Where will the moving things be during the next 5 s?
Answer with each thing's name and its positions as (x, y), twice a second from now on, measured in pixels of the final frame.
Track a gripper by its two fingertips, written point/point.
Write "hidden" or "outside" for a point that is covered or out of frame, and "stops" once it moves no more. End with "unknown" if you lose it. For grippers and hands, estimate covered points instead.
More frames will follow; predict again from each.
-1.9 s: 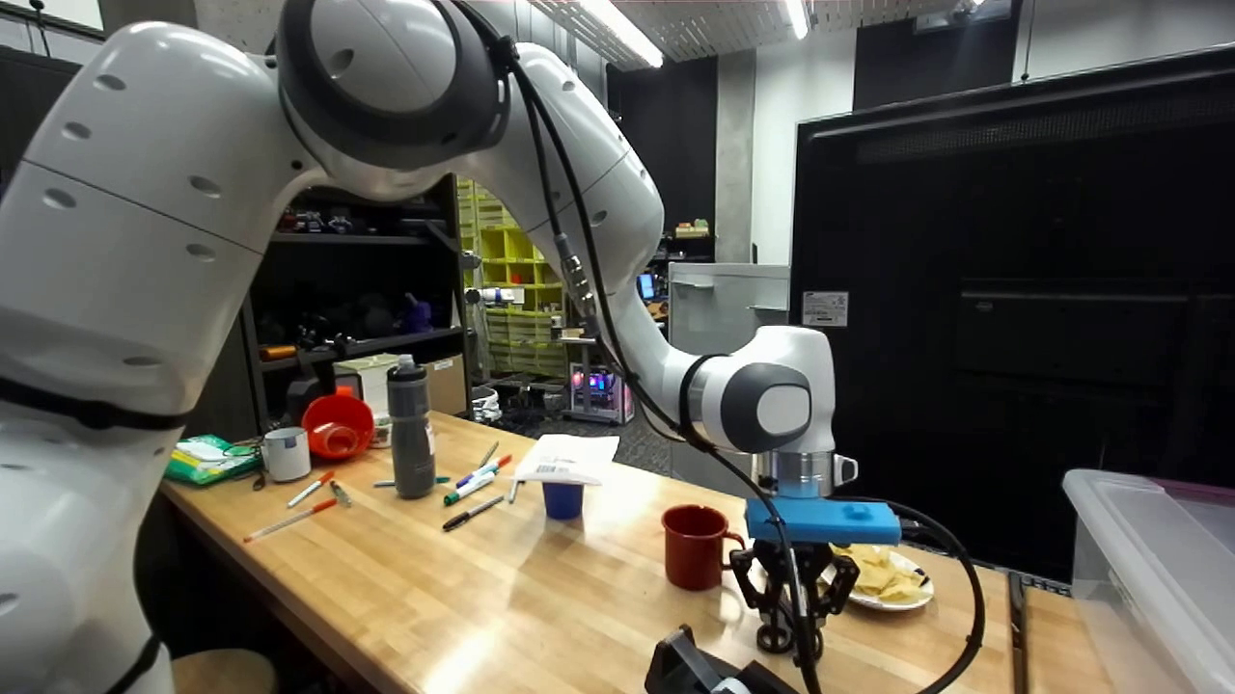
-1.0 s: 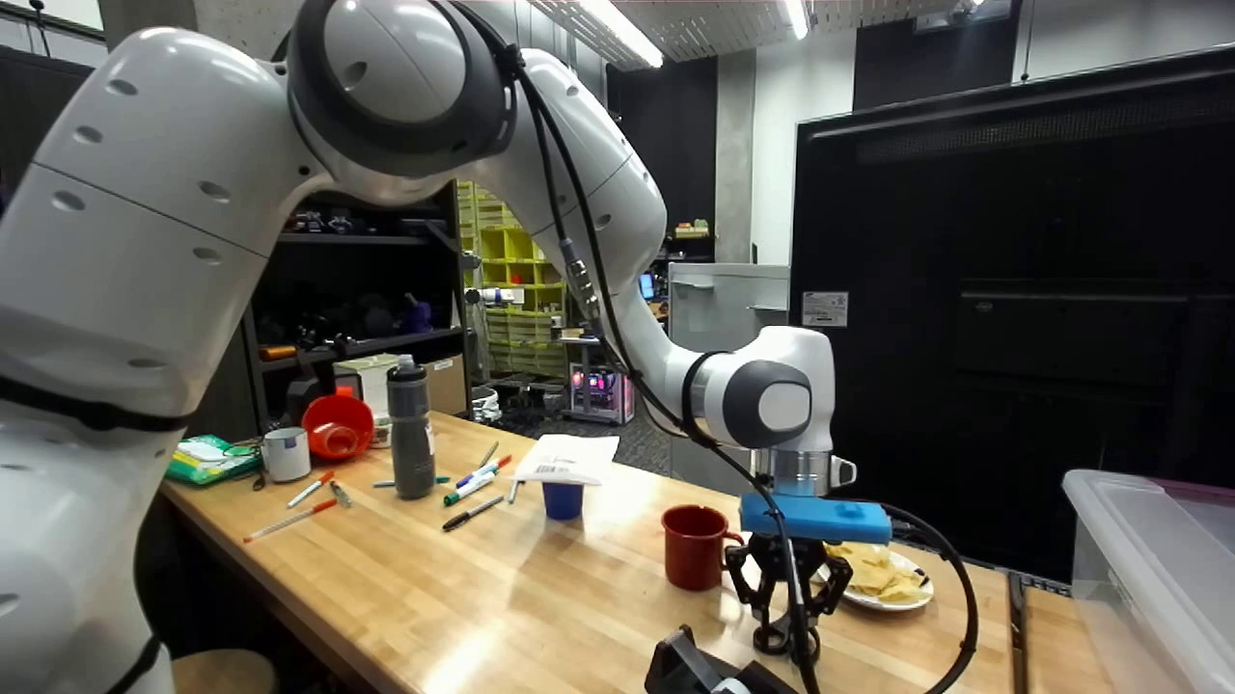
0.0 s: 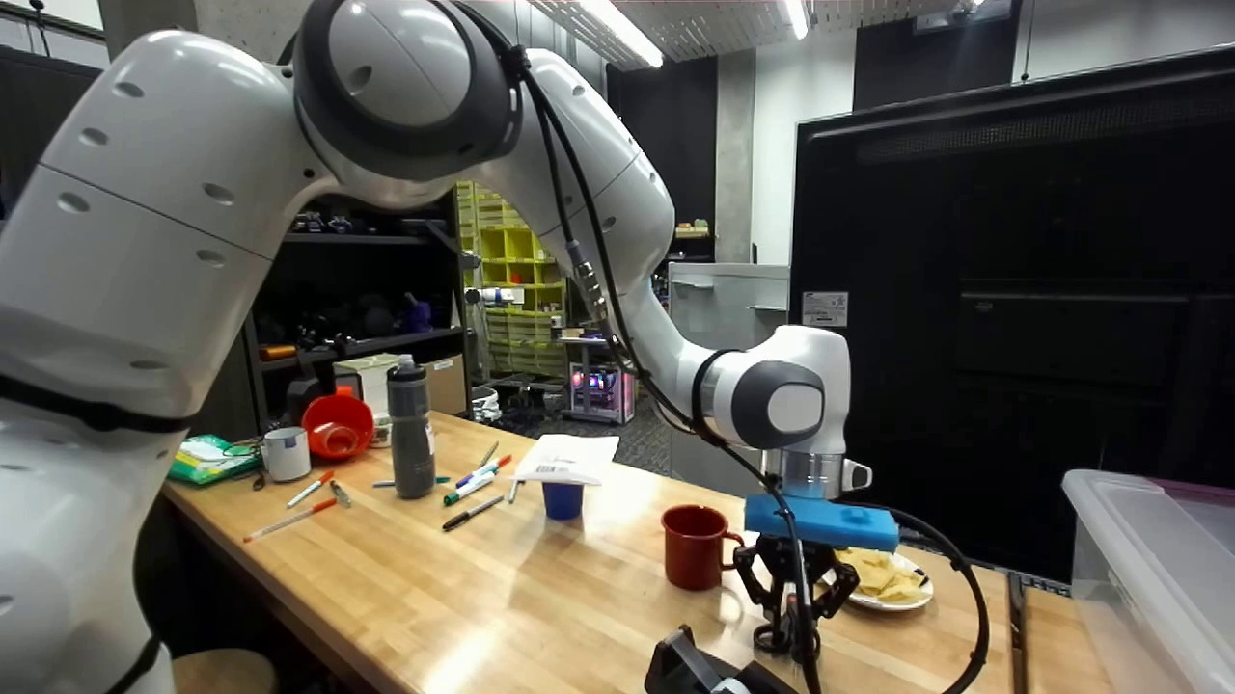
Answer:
black-handled scissors: (787, 632) (795, 581) (803, 530) (747, 524) (726, 535) (715, 513) (708, 519) (700, 523) (694, 524) (687, 524) (673, 526)
gripper: (798, 648)/(777, 644) (821, 599)/(799, 592) (815, 548)/(792, 541) (756, 540)/(733, 536) (734, 552)/(712, 552) (735, 520)/(714, 523) (726, 517)/(706, 522) (709, 529)/(690, 535) (702, 526)/(684, 532) (698, 529)/(679, 534) (684, 532)/(664, 537)

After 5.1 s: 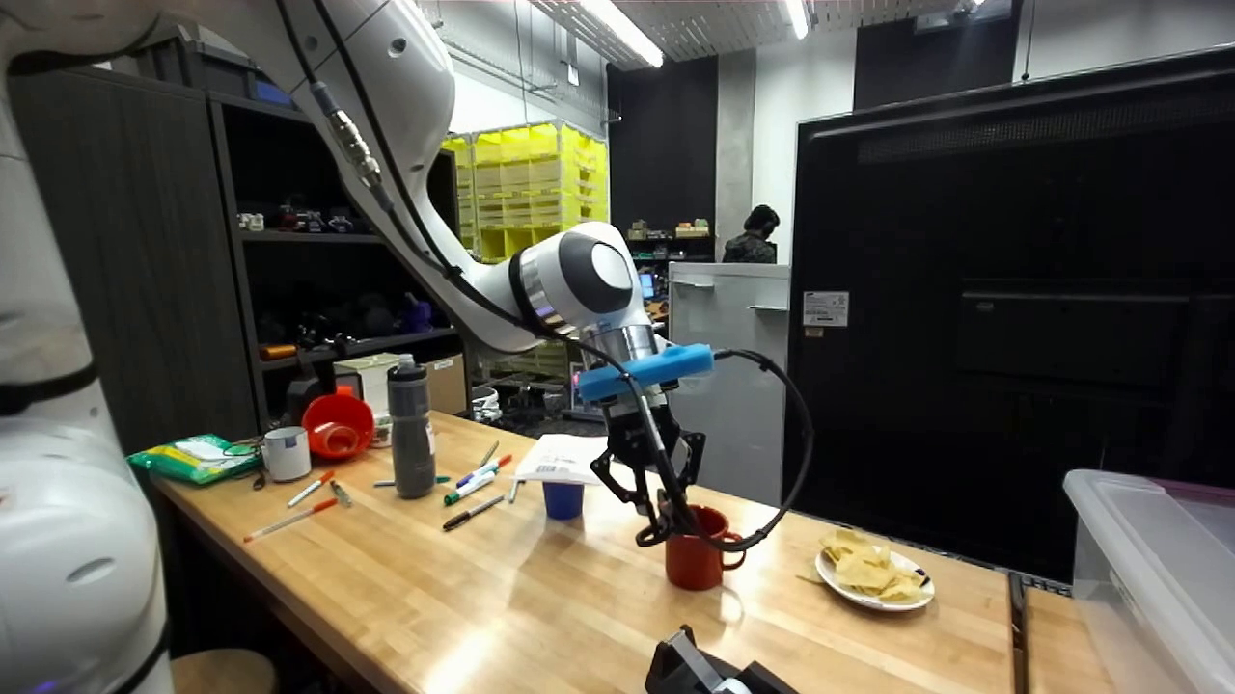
black-handled scissors: (670, 526) (654, 524) (648, 524) (643, 514) (644, 481) (636, 467) (640, 483) (644, 489) (638, 496) (639, 482) (647, 469)
gripper: (680, 532)/(661, 537) (664, 530)/(645, 537) (660, 530)/(641, 537) (651, 521)/(633, 528) (653, 487)/(635, 494) (642, 473)/(625, 478) (646, 491)/(629, 495) (651, 496)/(635, 501) (646, 503)/(630, 510) (648, 483)/(633, 492) (643, 477)/(629, 487)

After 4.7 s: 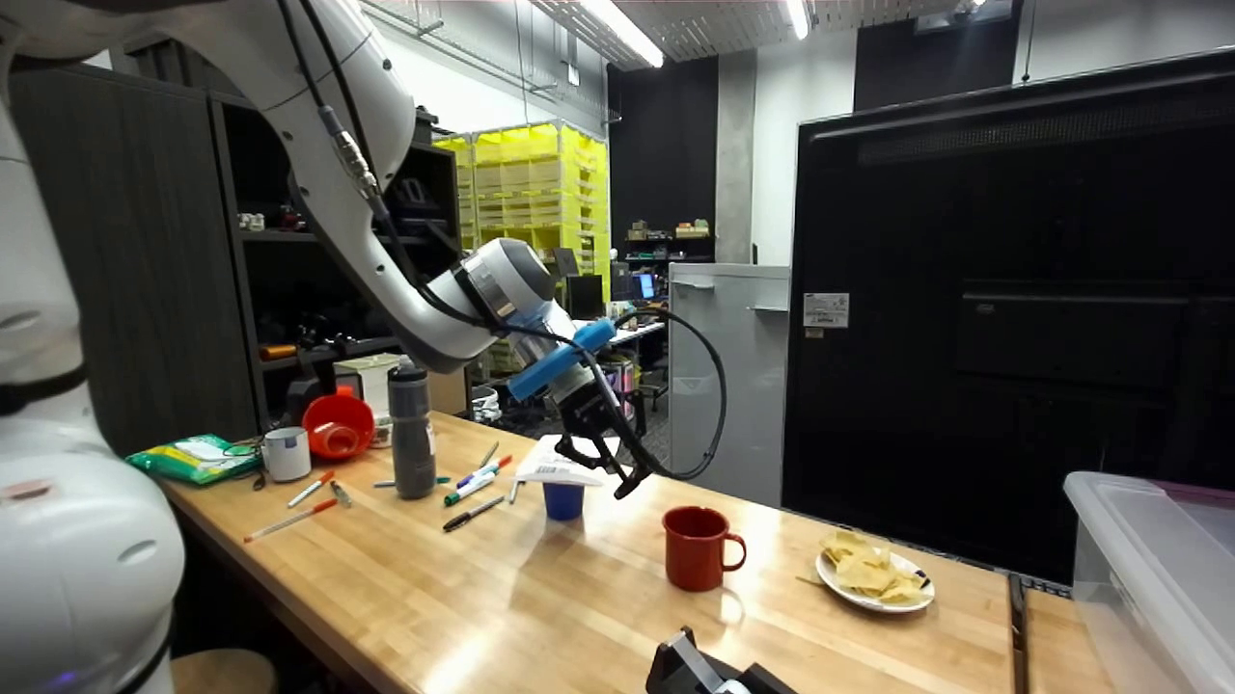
black-handled scissors: (641, 474) (653, 465) (664, 456) (676, 448) (688, 459) (700, 461) (713, 457) (734, 441) (747, 436) (755, 424) (758, 413)
gripper: (649, 476)/(634, 486) (649, 463)/(635, 475) (672, 439)/(661, 452) (680, 460)/(669, 474) (690, 465)/(681, 482) (704, 464)/(695, 482) (716, 457)/(707, 475) (732, 438)/(725, 458) (740, 432)/(735, 452) (745, 421)/(741, 443) (747, 422)/(743, 444)

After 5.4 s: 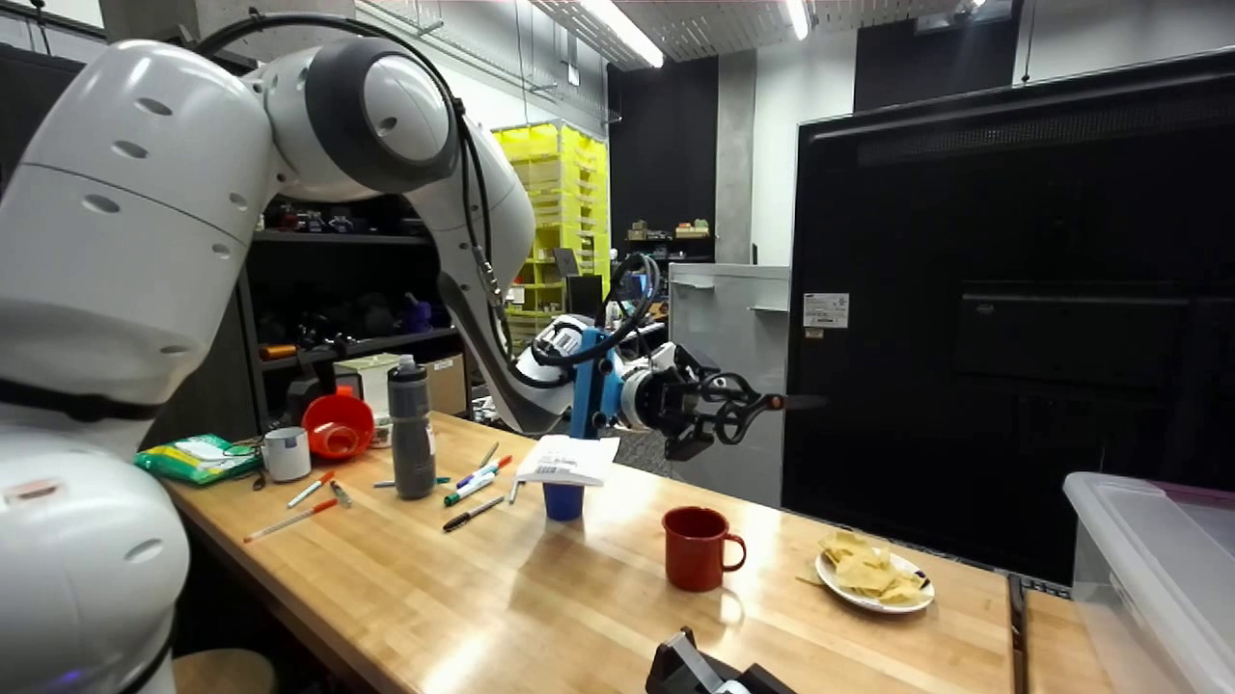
black-handled scissors: (760, 405) (762, 389) (762, 385) (762, 382) (756, 411) (782, 440) hidden hidden hidden hidden hidden
gripper: (738, 394)/(735, 417) (738, 375)/(739, 397) (742, 372)/(744, 394) (742, 366)/(744, 387) (741, 362)/(743, 391) (743, 379)/(743, 380) (751, 386)/(752, 387) (774, 445)/(773, 452) (786, 489)/(785, 490) (785, 499)/(784, 499) (739, 506)/(738, 506)

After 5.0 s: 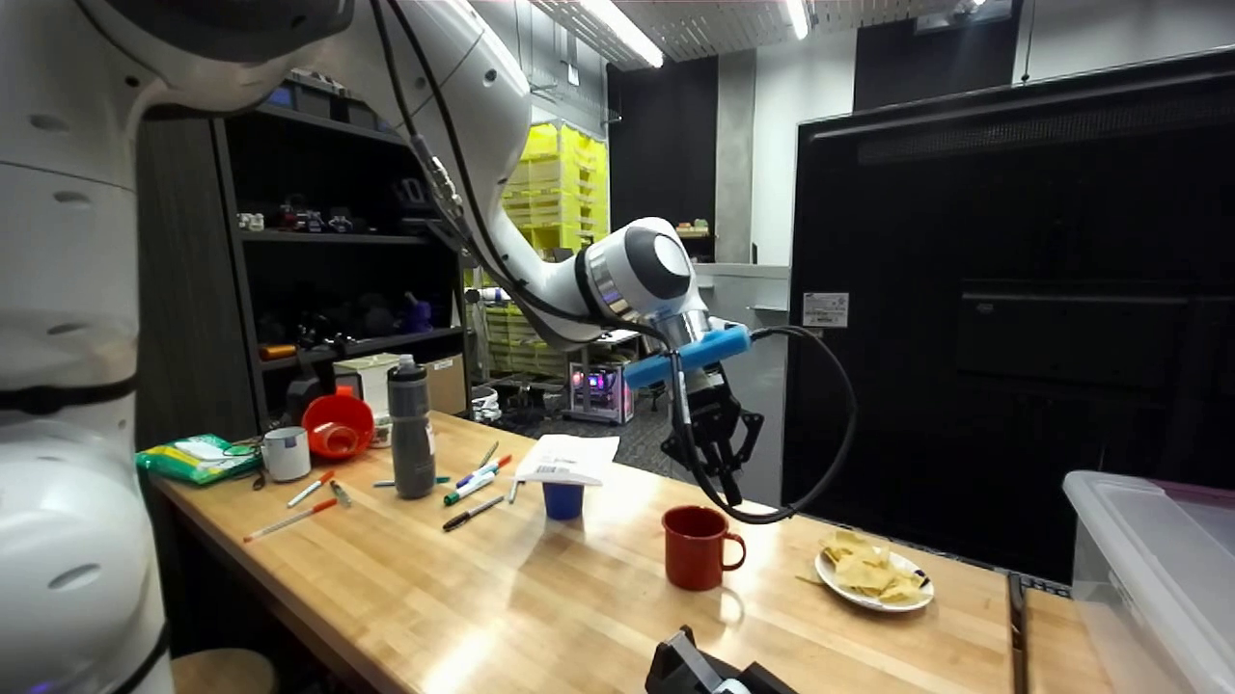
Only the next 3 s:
gripper: (739, 506)/(738, 506) (690, 496)/(689, 496) (659, 502)/(642, 501) (659, 503)/(640, 501) (669, 513)/(630, 510) (670, 512)/(629, 508) (650, 430)/(588, 422)

